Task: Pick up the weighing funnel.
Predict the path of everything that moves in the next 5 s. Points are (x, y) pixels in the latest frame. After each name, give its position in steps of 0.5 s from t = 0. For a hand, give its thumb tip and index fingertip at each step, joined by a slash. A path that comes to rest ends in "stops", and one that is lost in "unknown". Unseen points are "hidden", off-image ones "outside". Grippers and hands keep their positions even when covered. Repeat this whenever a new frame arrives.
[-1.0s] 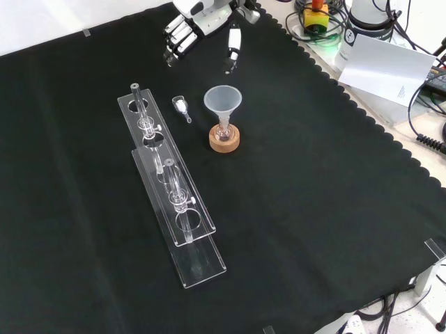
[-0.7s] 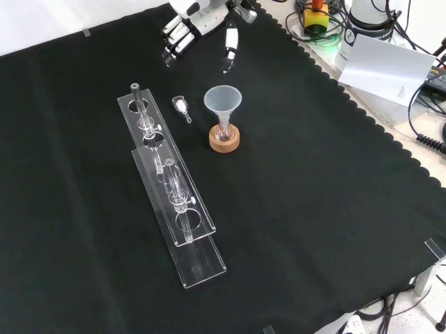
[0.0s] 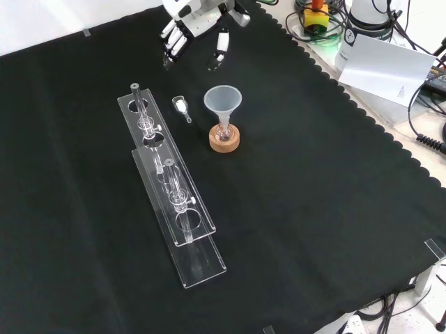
white five-fingered robot hand: (210, 69)/(167, 68) (204, 81)/(165, 81) (199, 95)/(160, 95) (195, 100)/(157, 101) (194, 103)/(159, 104) (194, 103)/(162, 105) (194, 104)/(164, 106) (194, 104)/(166, 106) (194, 105)/(167, 106) (196, 106)/(169, 107) (198, 107)/(172, 108)

